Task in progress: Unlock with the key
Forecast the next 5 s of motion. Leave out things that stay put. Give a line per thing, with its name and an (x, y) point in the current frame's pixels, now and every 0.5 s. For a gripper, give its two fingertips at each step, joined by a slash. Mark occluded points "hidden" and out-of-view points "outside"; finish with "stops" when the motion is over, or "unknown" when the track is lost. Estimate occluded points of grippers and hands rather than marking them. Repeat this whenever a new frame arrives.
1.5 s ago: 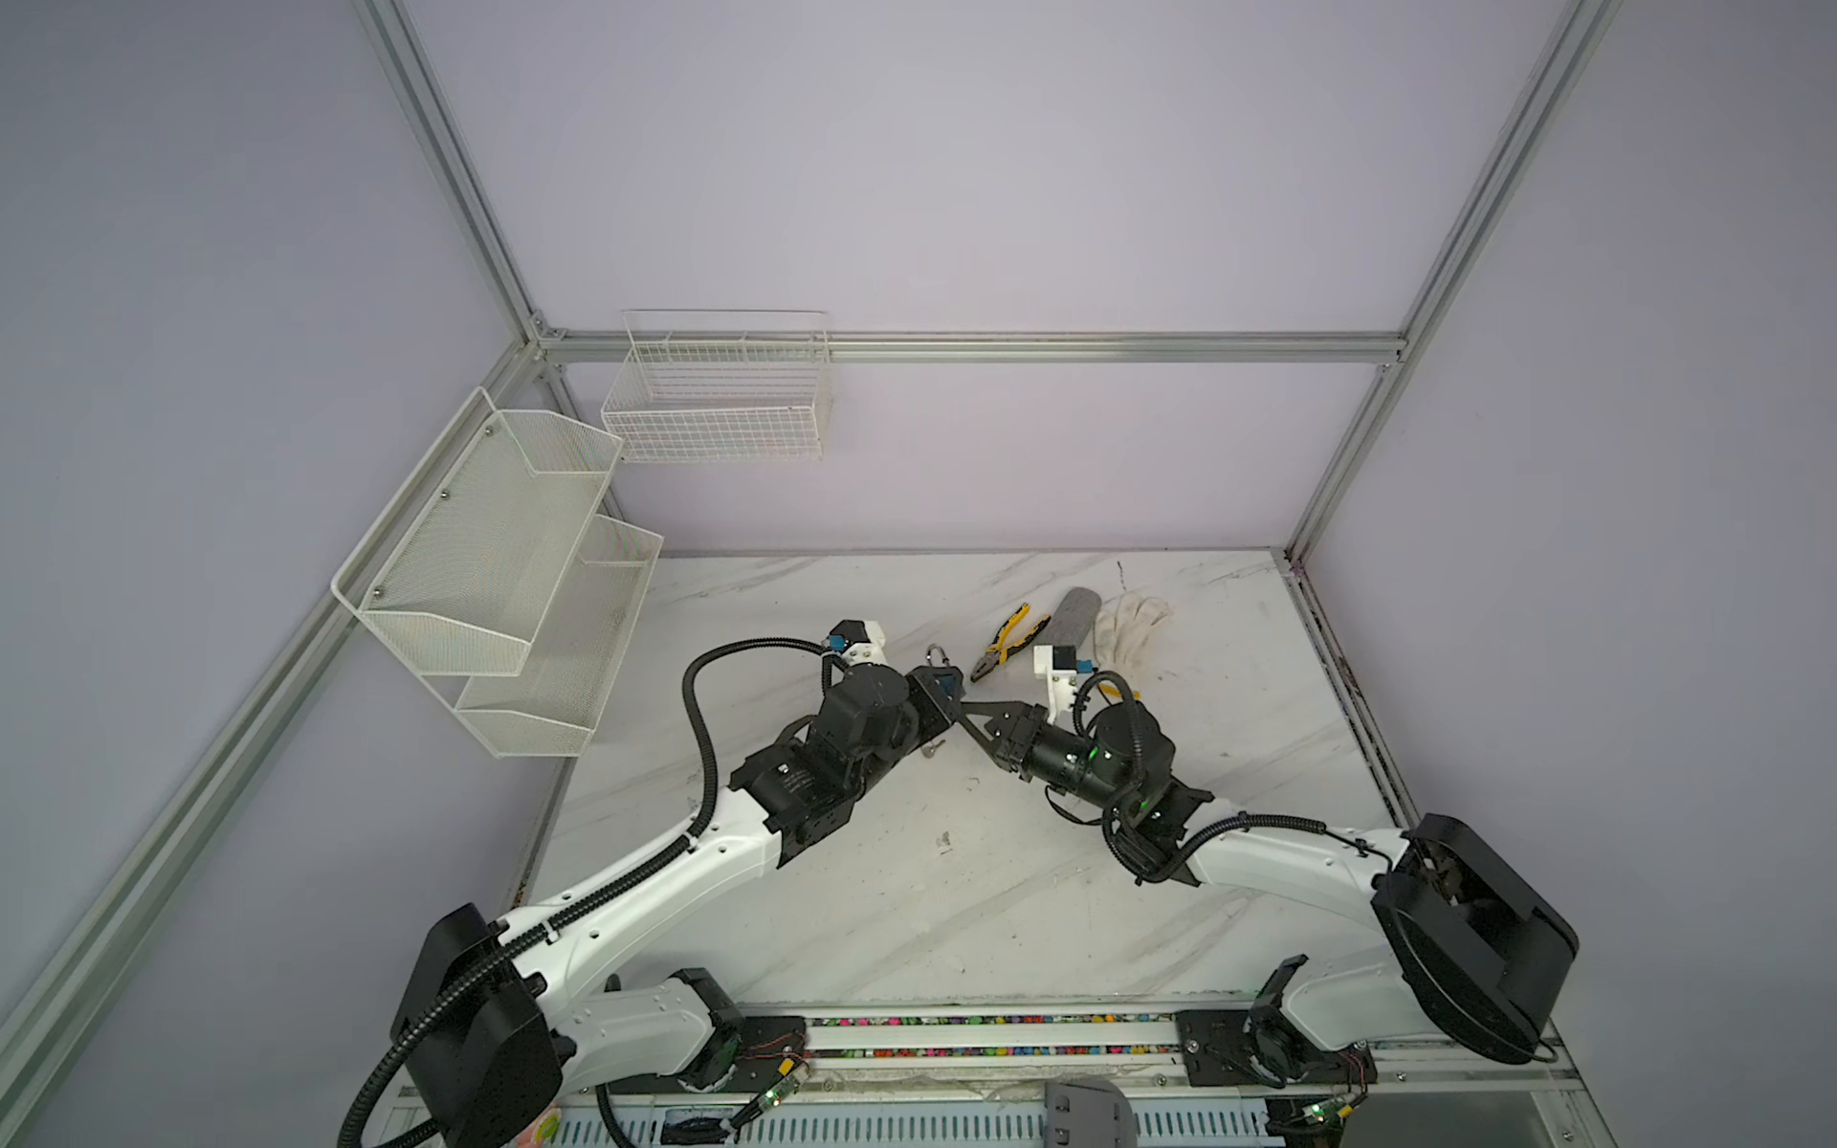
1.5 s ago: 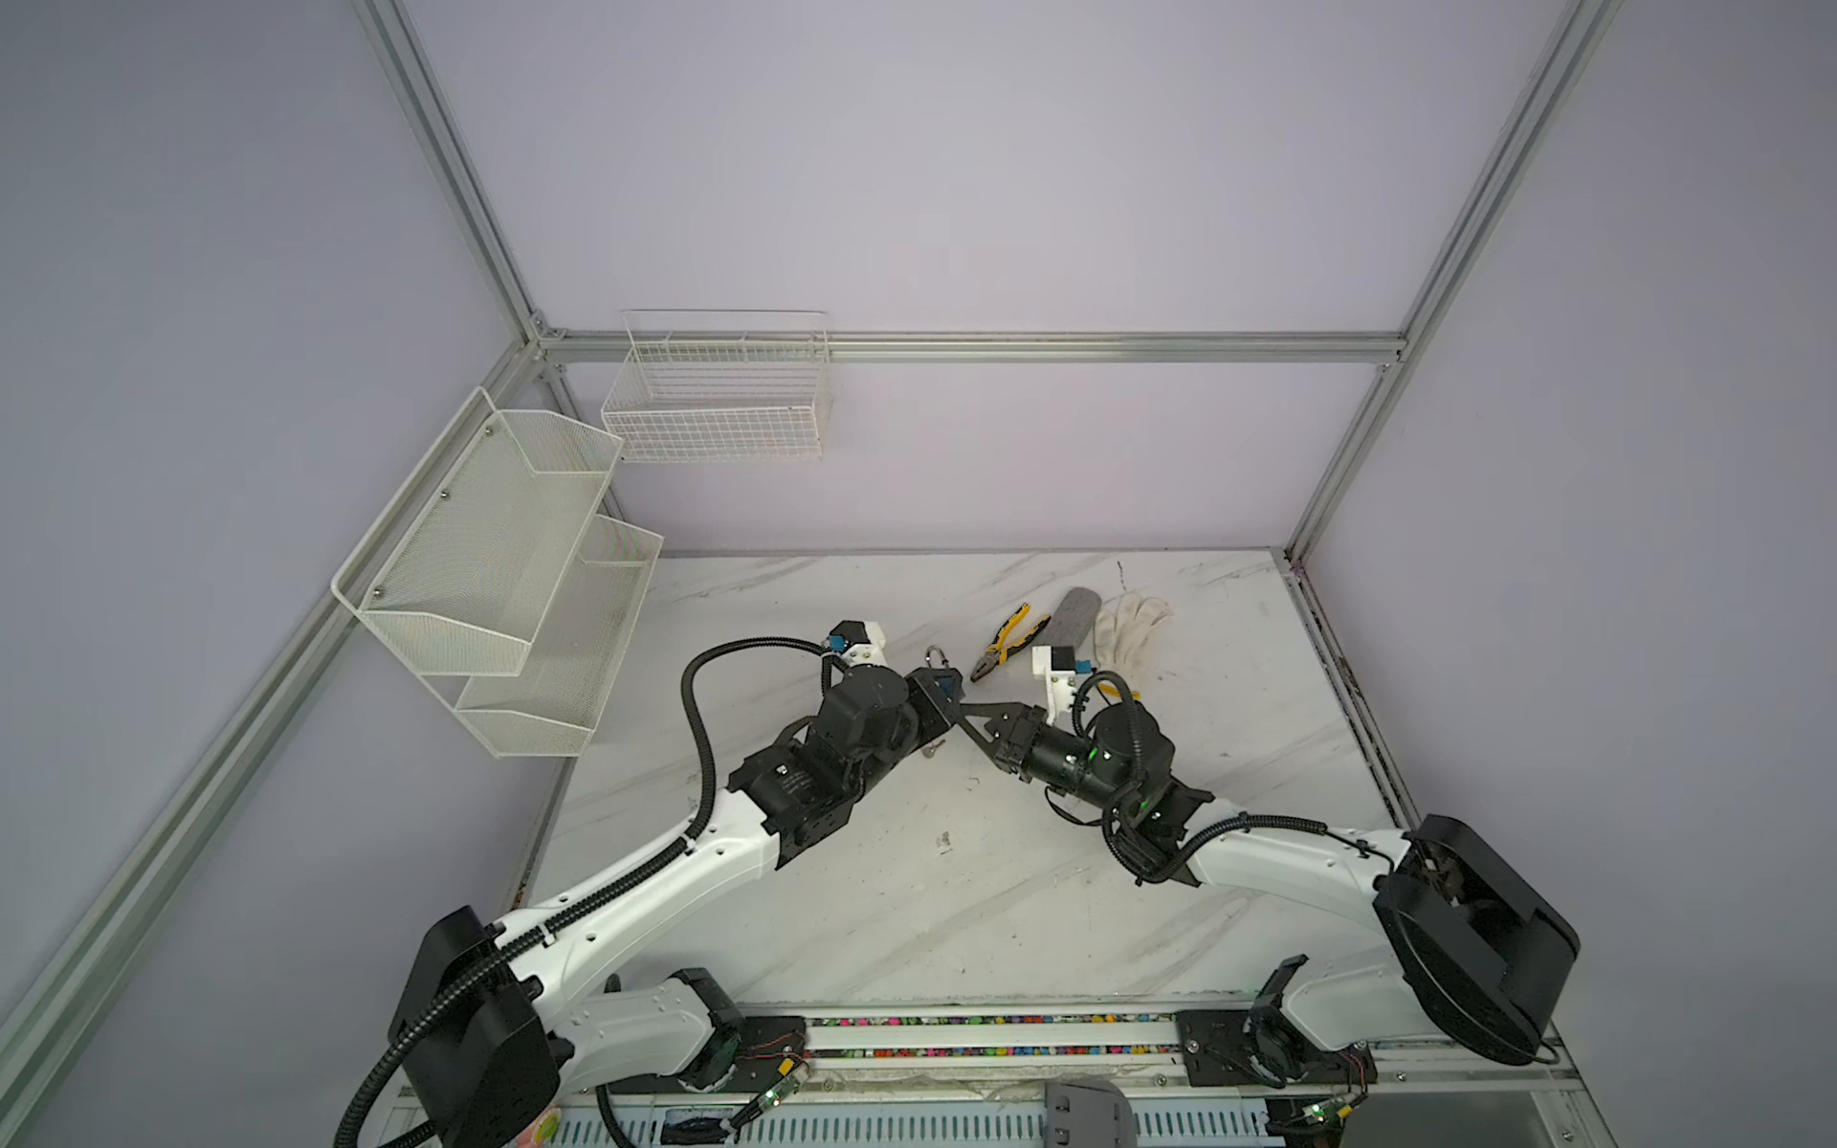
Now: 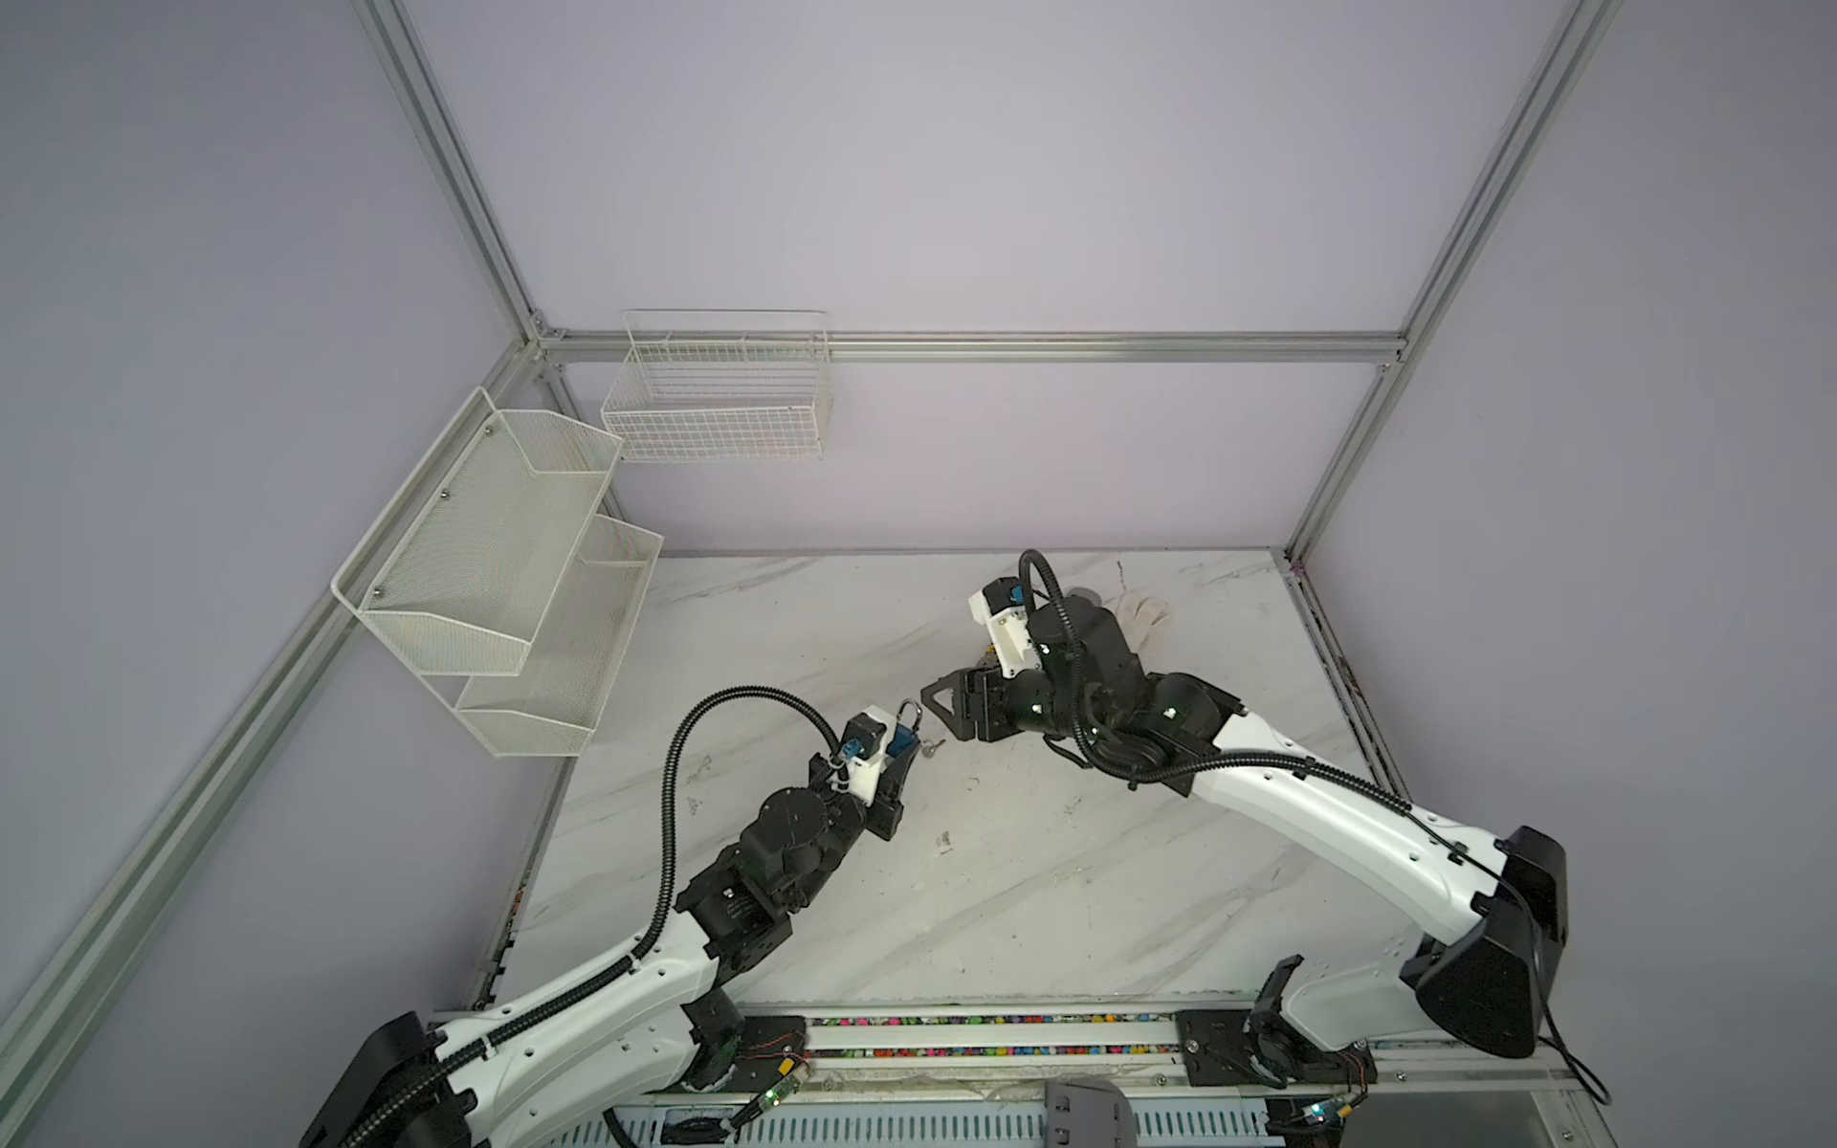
blue padlock: (904, 735) (905, 737) (906, 739) (907, 740) (907, 740) (908, 740) (912, 738) (910, 738) (869, 760) hidden hidden
robot's left gripper: (890, 726)/(915, 741) (890, 720)/(916, 734) (892, 720)/(917, 735) (894, 723)/(918, 738) (893, 726)/(918, 741) (893, 728)/(918, 744) (891, 721)/(916, 737) (890, 718)/(916, 733) (841, 769)/(868, 775) (825, 801)/(850, 800) (830, 810)/(855, 809)
robot's right gripper: (922, 698)/(964, 687) (899, 698)/(947, 680) (905, 690)/(955, 669) (915, 691)/(968, 667) (922, 692)/(978, 666) (924, 699)/(980, 671) (939, 702)/(995, 673) (944, 707)/(1000, 677) (969, 710)/(1026, 694) (951, 720)/(1004, 712) (952, 732)/(1004, 724)

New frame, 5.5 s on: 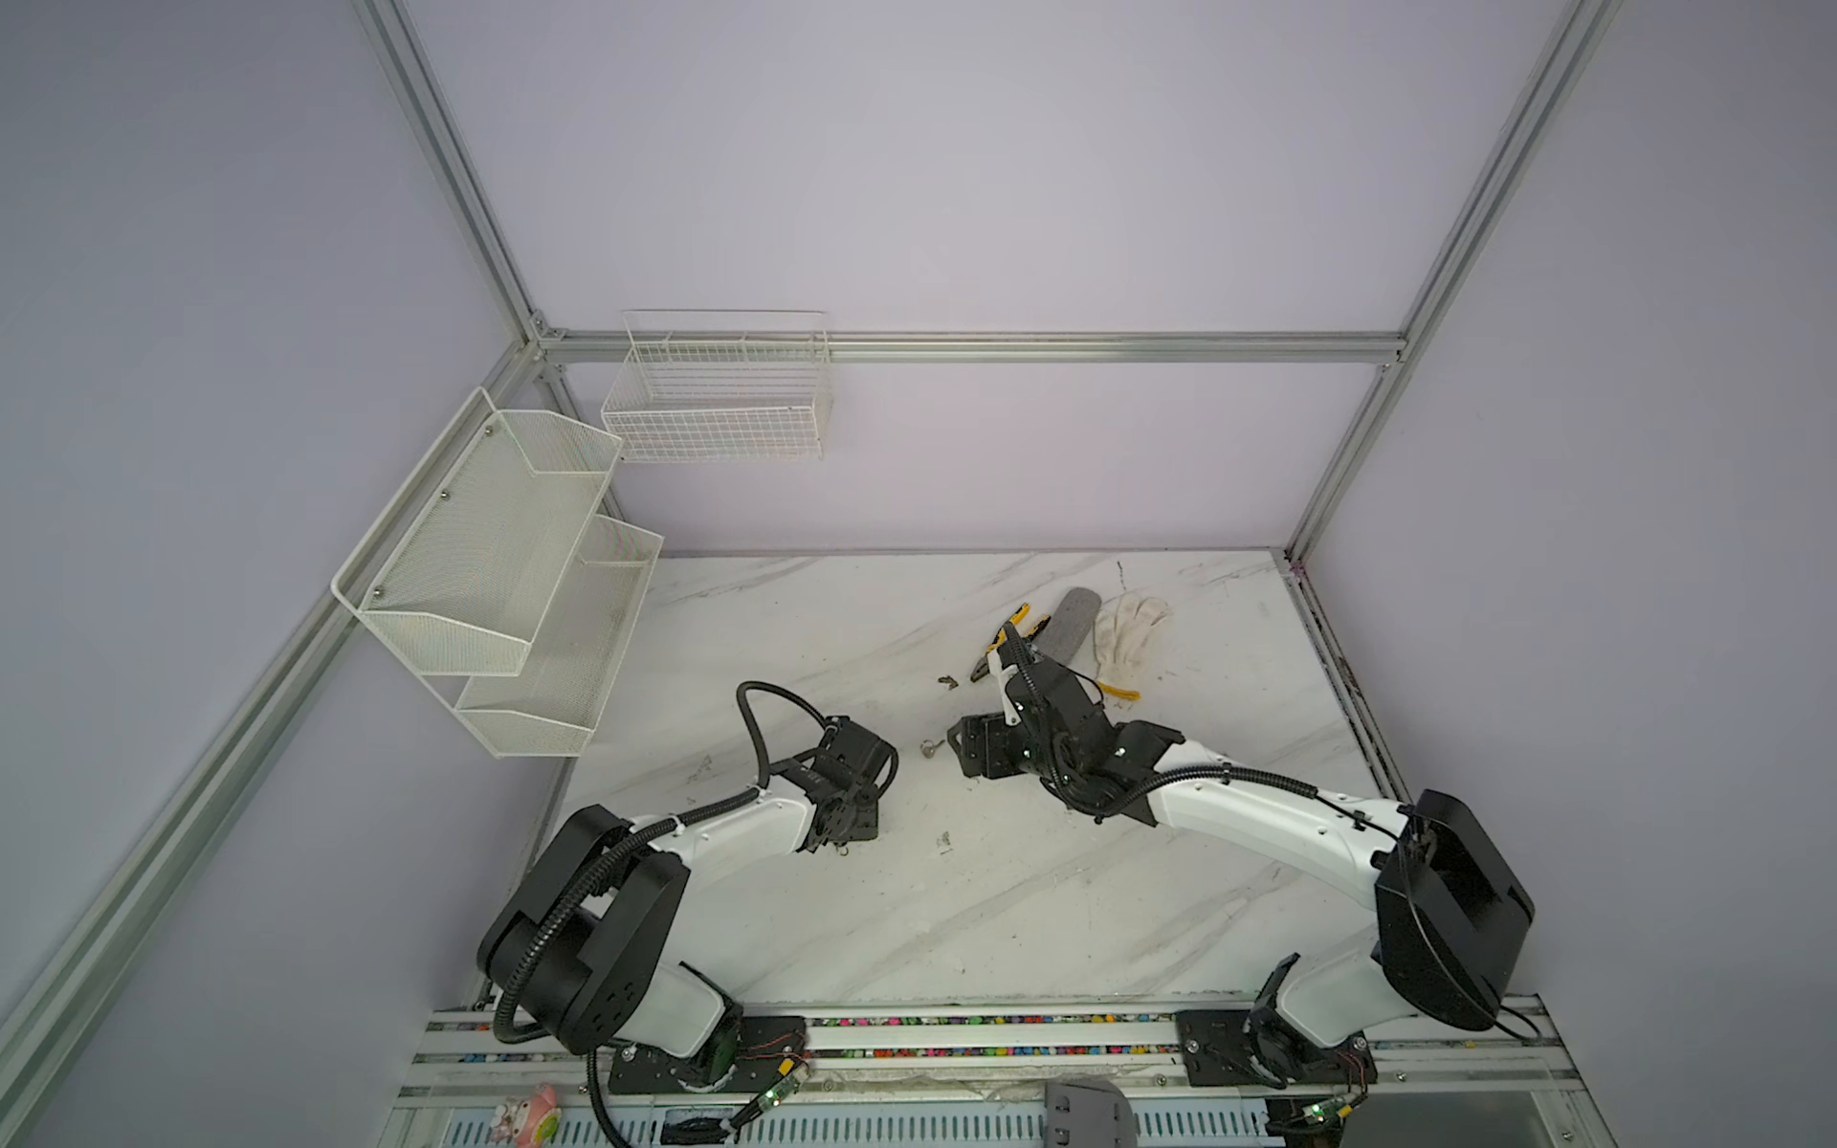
robot's left gripper: (827, 814)/(859, 813) (814, 782)/(876, 780) (793, 752)/(869, 748) (782, 746)/(858, 735) (782, 747)/(857, 735) (787, 751)/(860, 736) (799, 744)/(870, 728) (811, 742)/(881, 728) (823, 740)/(891, 726) stops
robot's right gripper: (951, 734)/(1003, 727) (944, 715)/(997, 713) (928, 716)/(982, 719) (912, 724)/(966, 727) (914, 733)/(968, 734) (937, 755)/(992, 754) (942, 768)/(994, 761) (941, 739)/(966, 734) (942, 743)/(958, 739) (943, 751)/(953, 749) (944, 752)/(948, 751)

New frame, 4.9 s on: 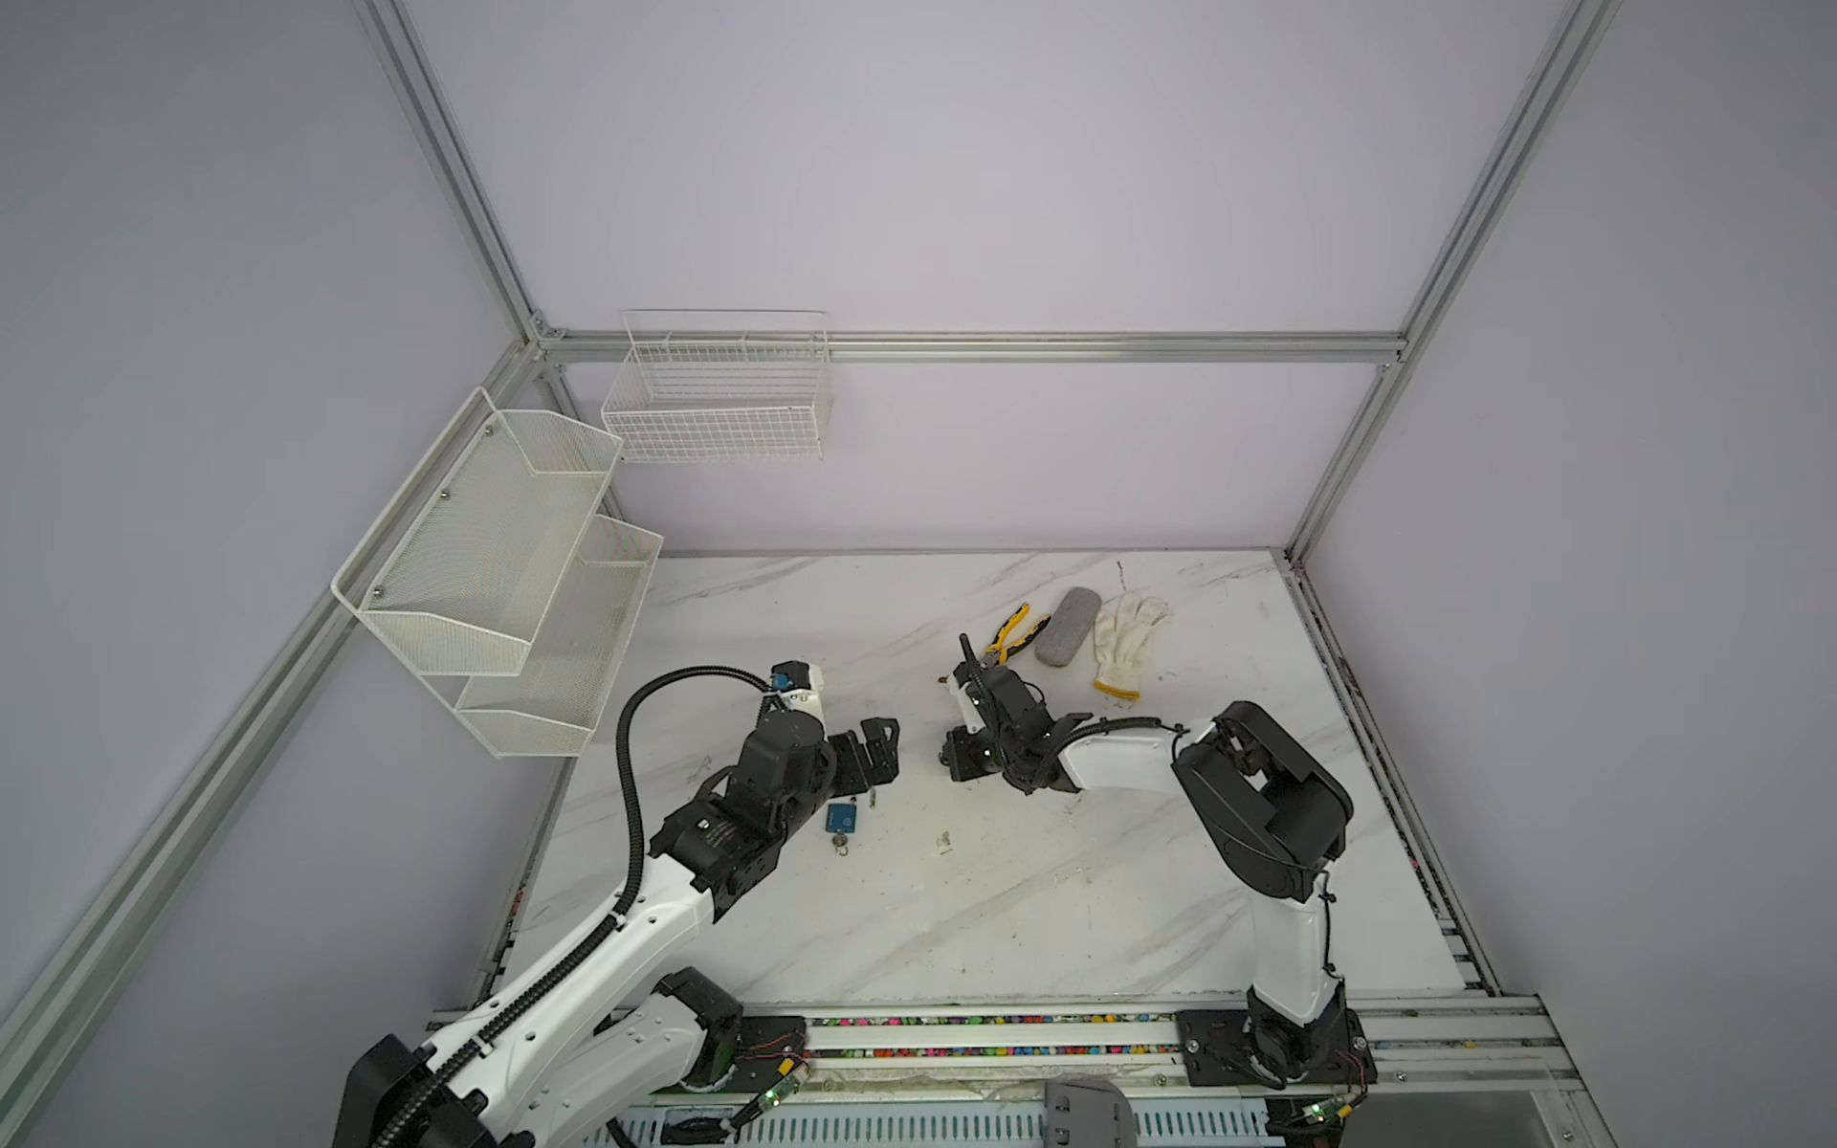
small silver key: hidden hidden (950, 746) (954, 724) hidden (982, 689) stops
robot's left gripper: (828, 739)/(896, 725) (830, 735)/(897, 721) (828, 733)/(894, 716) (836, 718)/(900, 704) (858, 707)/(914, 727) (930, 706)/(962, 738) (967, 715)/(988, 740) (979, 713)/(993, 732) stops
robot's right gripper: (944, 753)/(949, 751) (944, 748)/(946, 748) (950, 741)/(952, 741) (954, 715)/(956, 715) (972, 692)/(974, 691) (989, 688)/(991, 688) stops

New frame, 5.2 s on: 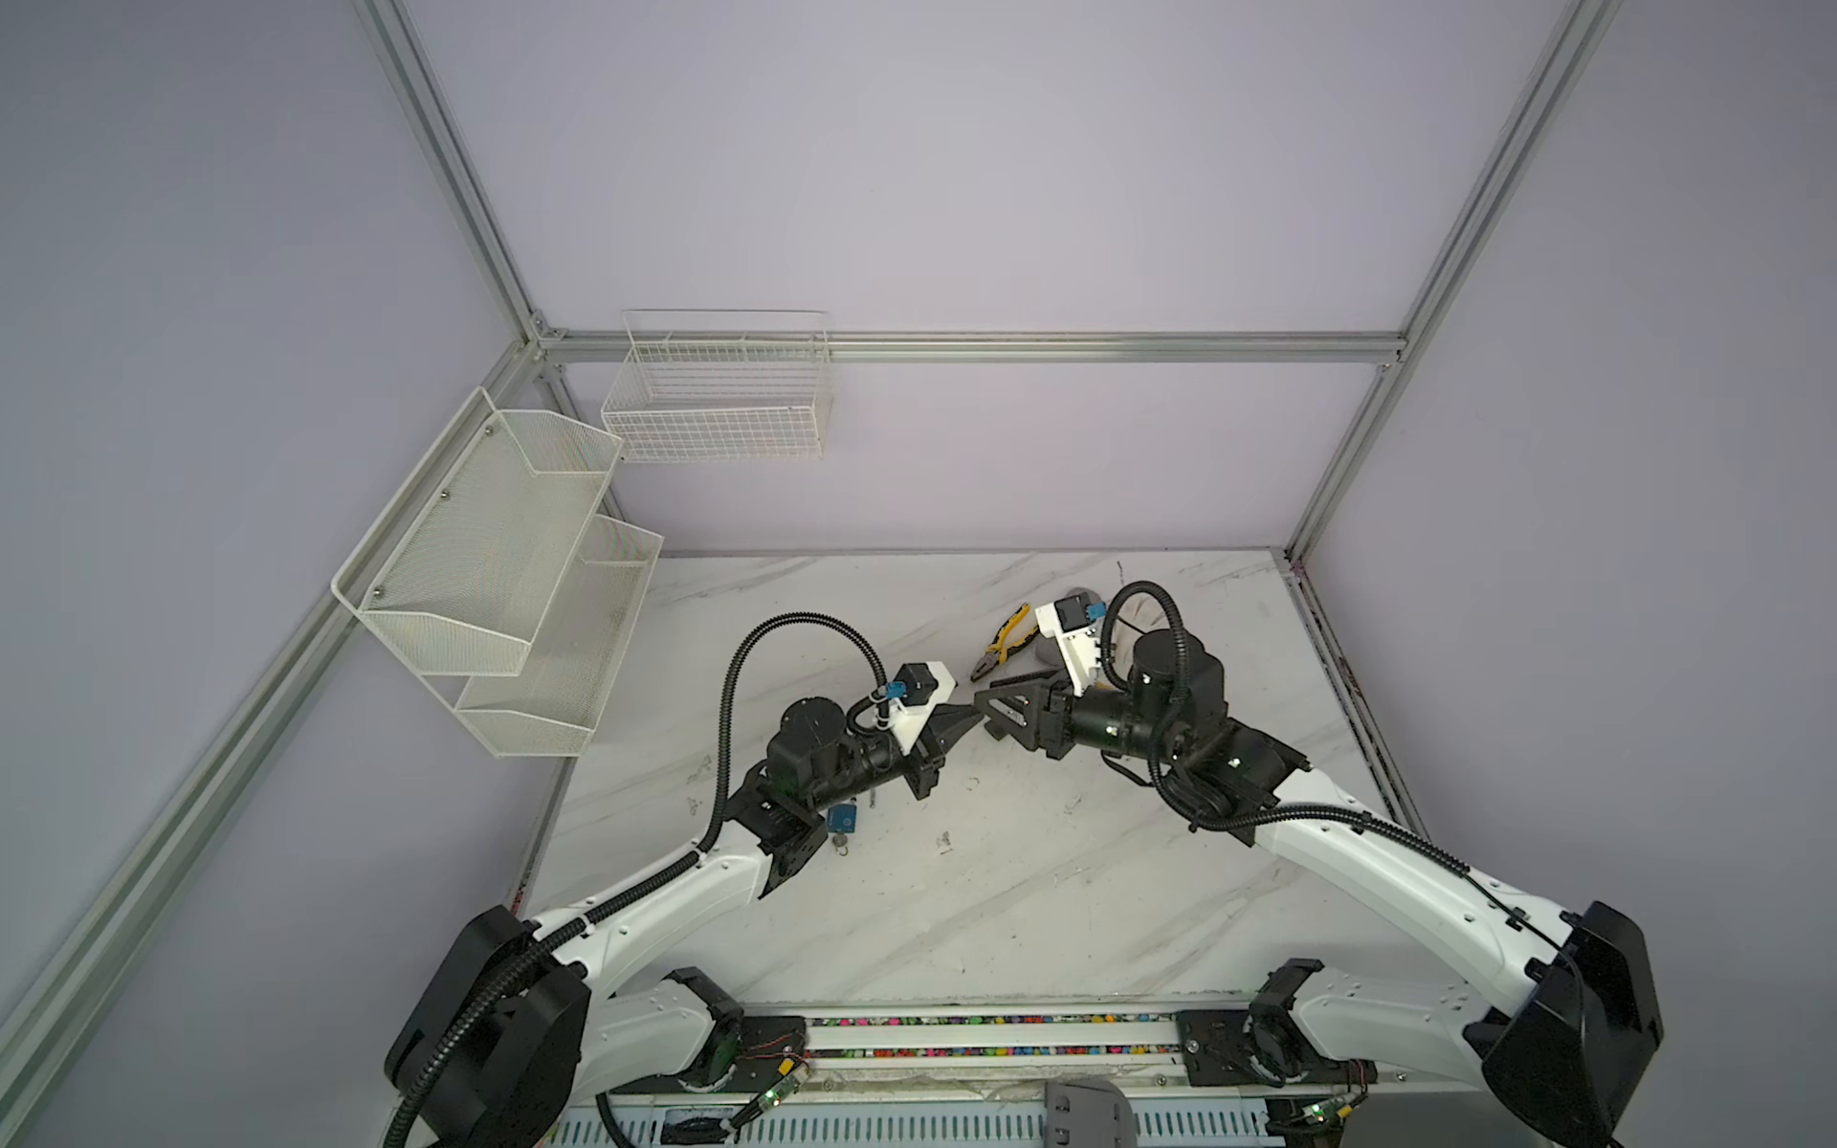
small silver key: (973, 703) (968, 705) (970, 703) (971, 697) (972, 678) (972, 655) (973, 637) (978, 634) (983, 638) (973, 651) (980, 666)
robot's left gripper: (982, 712)/(983, 714) (992, 716)/(993, 719) (995, 717)/(996, 720) (993, 720)/(994, 722) (976, 688)/(990, 710) (945, 649)/(959, 651) (965, 650)/(973, 646) (969, 646)/(972, 644) (978, 647)/(980, 646) (976, 653)/(977, 653) (967, 666)/(969, 666)
robot's right gripper: (976, 698)/(992, 688) (971, 706)/(984, 690) (975, 703)/(979, 697) (974, 703)/(977, 698) (980, 687)/(983, 684) (999, 633)/(1001, 633) (975, 630)/(976, 630) (983, 628)/(984, 629) (988, 633)/(990, 634) (996, 632)/(1005, 636) (1017, 651)/(1031, 647)

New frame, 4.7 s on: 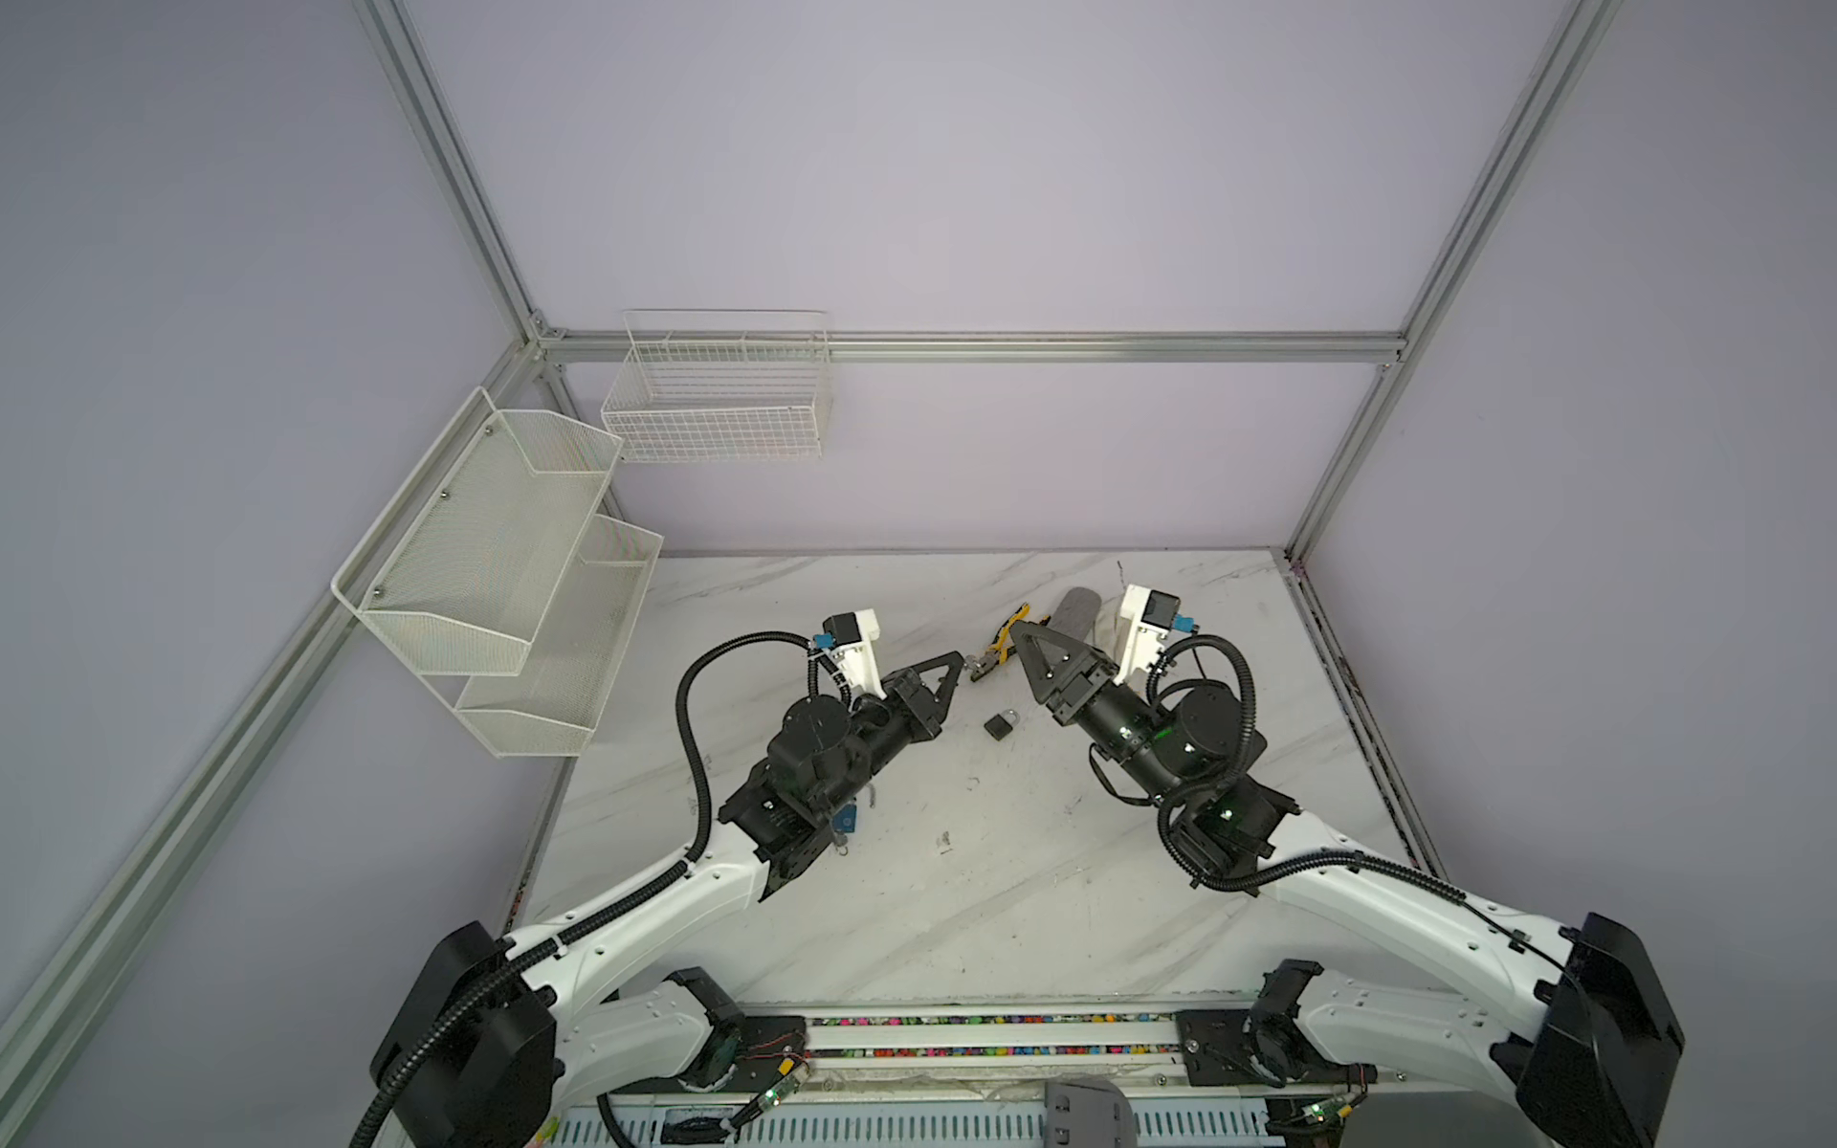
small silver key: (967, 657) (986, 671) (992, 678) (998, 681) (1001, 680) (1000, 680) (999, 680) (1012, 669) (1086, 661) (1104, 663) (1110, 661)
robot's left gripper: (959, 658)/(960, 658) (975, 666)/(977, 666) (988, 677)/(989, 678) (992, 679)/(994, 680) (996, 673)/(997, 674) (997, 674)/(998, 675) (997, 674)/(998, 675) (984, 645)/(1006, 663) (969, 645)/(1012, 657) (984, 718)/(1026, 736) (992, 715)/(1031, 737)
robot's right gripper: (1014, 625)/(1026, 628) (1011, 676)/(1025, 669) (998, 709)/(1008, 700) (996, 695)/(1002, 687) (996, 695)/(1000, 690) (1000, 693)/(1003, 689) (1001, 693)/(1001, 691) (1021, 676)/(1022, 675) (1102, 667)/(1104, 668) (1117, 671)/(1120, 672) (1124, 668)/(1127, 669)

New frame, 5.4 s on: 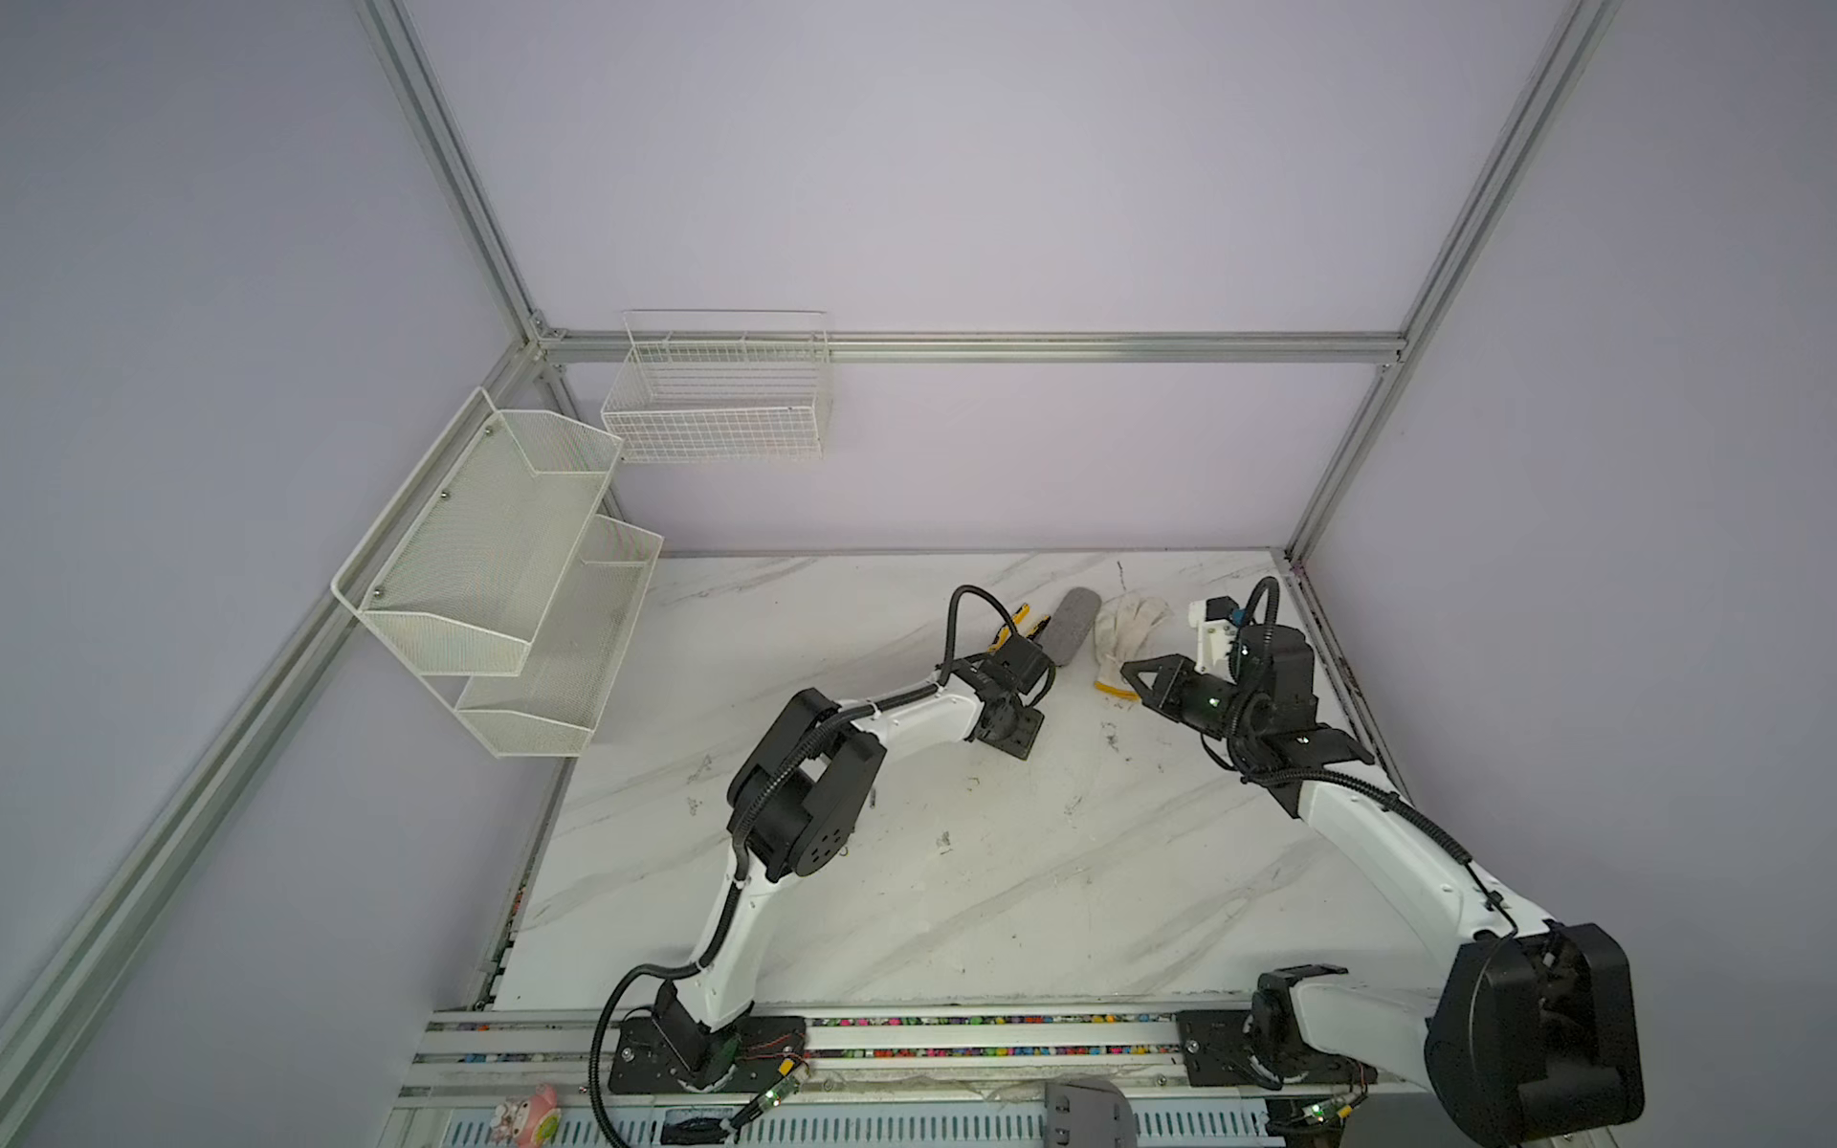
small silver key: (1114, 660) (1112, 662) (1110, 664) (1108, 666) (1077, 700) (1048, 732) (1042, 732) (1040, 735) (1028, 747) (998, 758) (979, 755)
robot's left gripper: (993, 722)/(1029, 739) (994, 724)/(1019, 733) (996, 723)/(1018, 732) (995, 724)/(1013, 731) (941, 768)/(961, 770) (913, 800)/(934, 800) (912, 803)/(938, 802) (915, 804)/(935, 803) (927, 773)/(948, 768) (948, 739)/(963, 724) (950, 740)/(962, 722)
robot's right gripper: (1125, 668)/(1127, 670) (1122, 670)/(1125, 671) (1119, 672)/(1122, 673) (1119, 675)/(1122, 676) (1103, 699)/(1106, 700) (1059, 740)/(1062, 741) (1056, 740)/(1058, 741) (1053, 742)/(1055, 743) (1047, 760)/(1049, 761) (1007, 768)/(1010, 768) (988, 763)/(991, 763)

